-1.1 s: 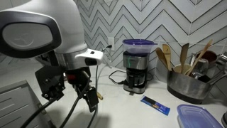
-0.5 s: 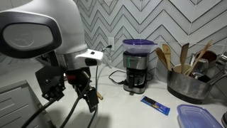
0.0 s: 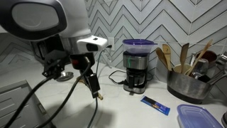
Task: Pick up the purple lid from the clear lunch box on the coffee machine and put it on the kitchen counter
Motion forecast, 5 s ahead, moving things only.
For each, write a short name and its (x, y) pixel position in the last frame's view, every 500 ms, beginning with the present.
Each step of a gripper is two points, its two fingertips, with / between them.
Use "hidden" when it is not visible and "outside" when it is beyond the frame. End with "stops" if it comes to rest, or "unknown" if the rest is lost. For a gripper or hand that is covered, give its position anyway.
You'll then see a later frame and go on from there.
purple lid: (139, 42) (139, 42) (139, 42) (139, 42) (139, 42) (139, 42) (139, 42) (140, 41) (141, 40) (142, 34) (145, 28)
gripper: (95, 98)/(87, 86) (103, 61)/(100, 52) (121, 44)/(118, 37) (125, 43)/(122, 37) (130, 44)/(126, 38) (137, 44)/(133, 39) (139, 46)/(137, 43) (140, 44)/(140, 43) (141, 43)/(141, 42) (139, 36)/(139, 35) (141, 26)/(141, 26)

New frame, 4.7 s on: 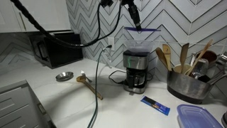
purple lid: (142, 30) (148, 26) (153, 38) (162, 63) (156, 74) (149, 84) (140, 105) (137, 115) (141, 118) (147, 120) (144, 125)
gripper: (140, 31)/(140, 30) (142, 27)/(142, 26) (141, 40)/(142, 39) (143, 64)/(145, 63) (131, 85)/(132, 84) (130, 84)/(131, 83) (119, 107)/(121, 106) (114, 121)/(115, 120) (121, 125)/(122, 123) outside (123, 125)/(131, 114)

